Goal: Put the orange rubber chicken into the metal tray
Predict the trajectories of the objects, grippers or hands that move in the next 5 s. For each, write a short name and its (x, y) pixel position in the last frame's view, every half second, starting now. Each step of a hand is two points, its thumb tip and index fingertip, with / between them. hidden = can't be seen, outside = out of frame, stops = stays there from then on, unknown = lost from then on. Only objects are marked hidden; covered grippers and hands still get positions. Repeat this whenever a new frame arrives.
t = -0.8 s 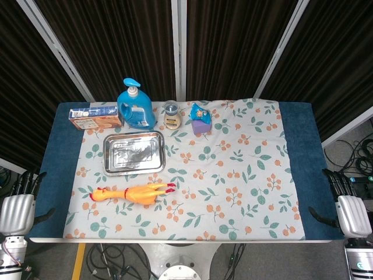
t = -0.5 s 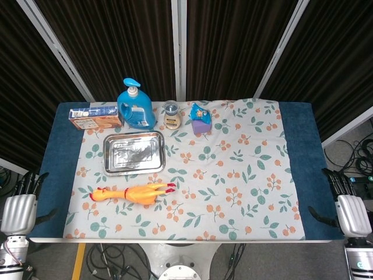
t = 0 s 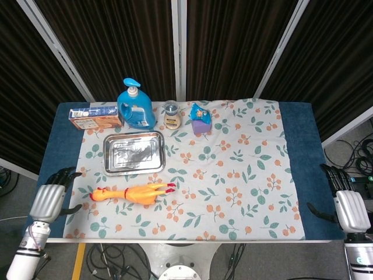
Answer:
orange rubber chicken: (135, 194) (135, 194) (135, 194) (135, 193) (137, 187) (144, 185) (164, 176) (179, 167) (183, 163) (183, 161) (180, 162)
left robot hand: (81, 205)/(82, 174) (114, 205)/(118, 176) (114, 202)/(118, 180) (114, 200)/(118, 184) (116, 197)/(117, 186) (121, 194)/(122, 185) (138, 184)/(139, 175) (152, 175)/(154, 165) (157, 171)/(159, 161) stops
right robot hand: (308, 203)/(321, 164) (308, 204)/(322, 166) (309, 204)/(322, 166) (309, 205)/(323, 166) (308, 205)/(322, 166) (293, 202)/(300, 163) (255, 196)/(249, 159) (221, 186)/(207, 153) (205, 178)/(189, 150) (200, 173)/(187, 151) (195, 172)/(184, 153)

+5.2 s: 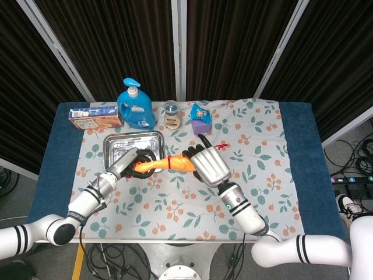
orange rubber chicken: (180, 162) (180, 164) (179, 162) (179, 162) (178, 164) (178, 166) (175, 166) (154, 153) (138, 146) (133, 149) (130, 151)
left robot hand: (154, 170)/(155, 160) (154, 170)/(156, 160) (154, 170)/(154, 160) (153, 170)/(154, 160) (153, 171)/(154, 161) (153, 171)/(153, 162) (149, 173)/(150, 164) (131, 163)/(131, 154) (117, 158)/(117, 148) (112, 163)/(111, 143) (110, 165)/(105, 133)
right robot hand: (194, 172)/(183, 153) (194, 174)/(183, 155) (198, 177)/(181, 146) (198, 176)/(181, 145) (193, 174)/(181, 155) (191, 177)/(181, 160) (200, 180)/(184, 146) (225, 177)/(213, 136) (242, 174)/(236, 131) (248, 173)/(244, 130) (252, 174)/(250, 130)

